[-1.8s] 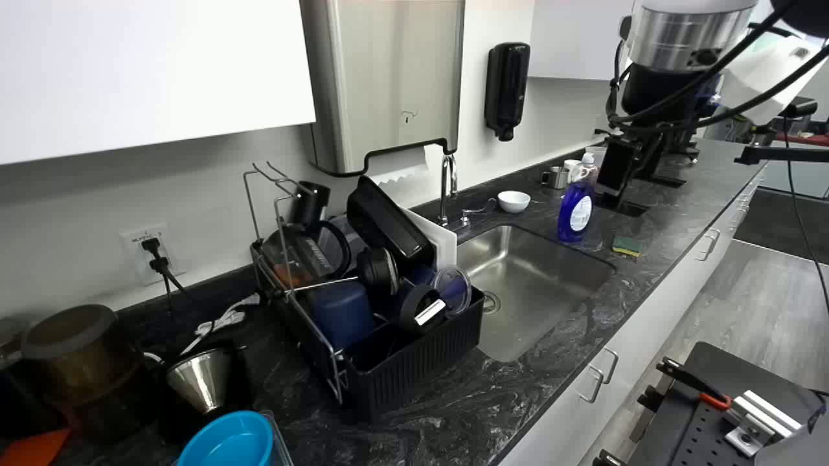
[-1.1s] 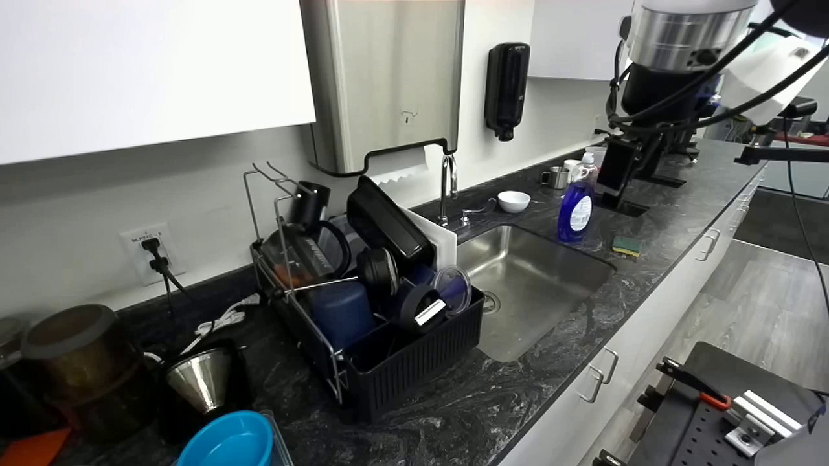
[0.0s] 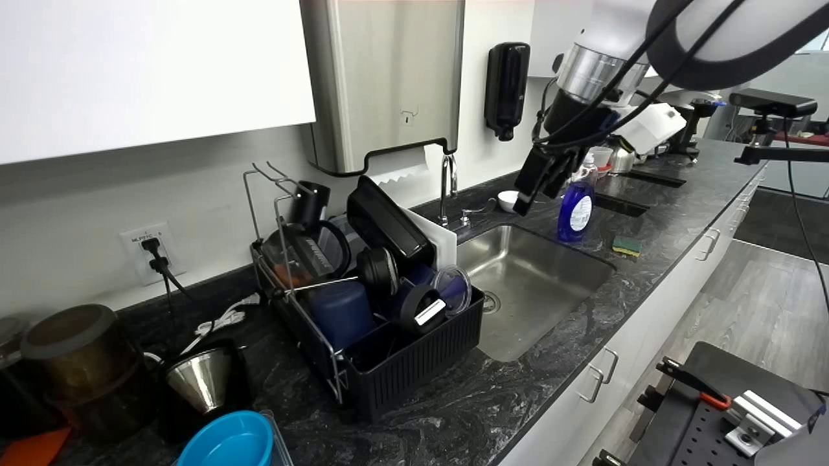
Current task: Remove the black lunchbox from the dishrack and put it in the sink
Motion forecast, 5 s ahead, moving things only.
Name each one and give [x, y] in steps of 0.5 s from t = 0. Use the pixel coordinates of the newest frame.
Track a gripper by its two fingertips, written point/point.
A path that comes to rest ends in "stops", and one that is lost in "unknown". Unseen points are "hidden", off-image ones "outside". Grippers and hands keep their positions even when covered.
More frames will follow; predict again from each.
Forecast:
gripper: [546, 194]/[519, 211] [508, 208]/[486, 220] [470, 204]/[450, 209] [438, 197]/[422, 200] [428, 204]/[417, 206] [428, 204]/[417, 206] [423, 205]/[413, 208] [412, 202]/[407, 207] [409, 213]/[409, 219] [406, 222]/[410, 230] [402, 227]/[403, 232]

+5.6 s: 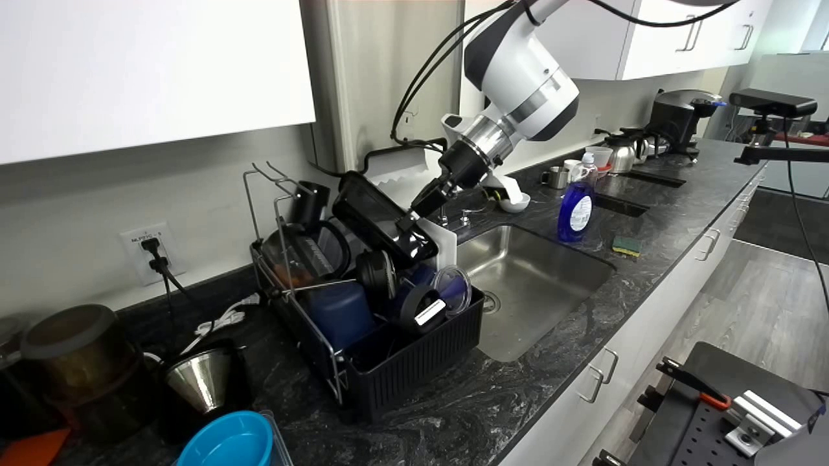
black lunchbox: [383, 220] [374, 202] [359, 184] [373, 178] [408, 183] [447, 190] [464, 180] [484, 173] [503, 182] [518, 210] [523, 225]
gripper: [402, 229]/[402, 230] [395, 212]/[396, 212] [382, 188]/[382, 188] [396, 183]/[397, 183] [432, 179]/[433, 179] [477, 188]/[478, 188] [493, 177]/[494, 178] [513, 168]/[514, 169] [524, 178]/[525, 179] [533, 211]/[534, 212] [536, 227]/[537, 228]

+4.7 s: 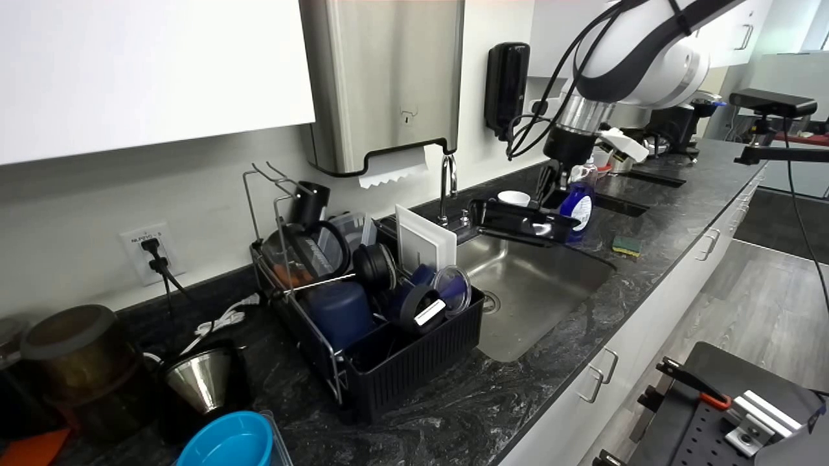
black lunchbox: [525, 223] [522, 227] [529, 227] [534, 228] [538, 229] [542, 233] [542, 234] stops
gripper: [537, 220]/[537, 221] [535, 230]/[535, 231] [538, 230]/[538, 232] [540, 231]/[539, 232] [542, 232]/[542, 234] [547, 234]/[547, 236] [546, 238]/[545, 239] stops

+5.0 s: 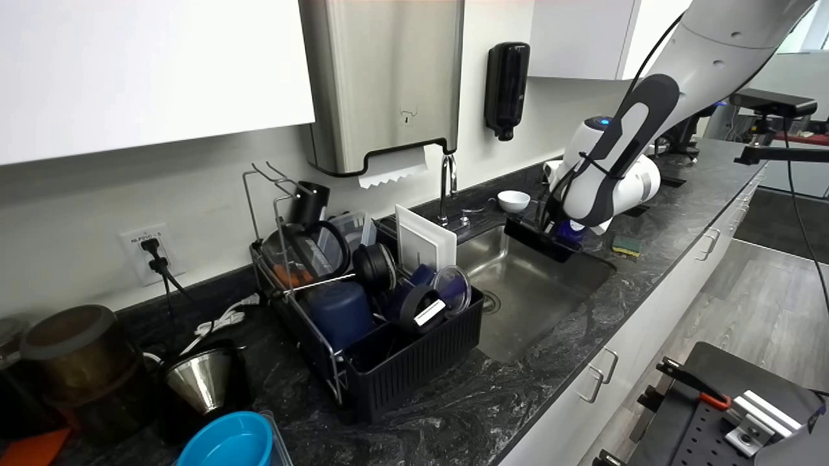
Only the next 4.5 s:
black lunchbox: [540, 239] [538, 248] [536, 256] [534, 264] [531, 271] [529, 273] stops
gripper: [544, 241]/[543, 242] [549, 252]/[548, 253] [544, 262]/[543, 263] [536, 270]/[535, 272] [533, 277]/[532, 278] [531, 280]/[531, 282] [530, 278]/[528, 283] [530, 264]/[523, 281] [537, 244]/[526, 265] [555, 220]/[543, 241]

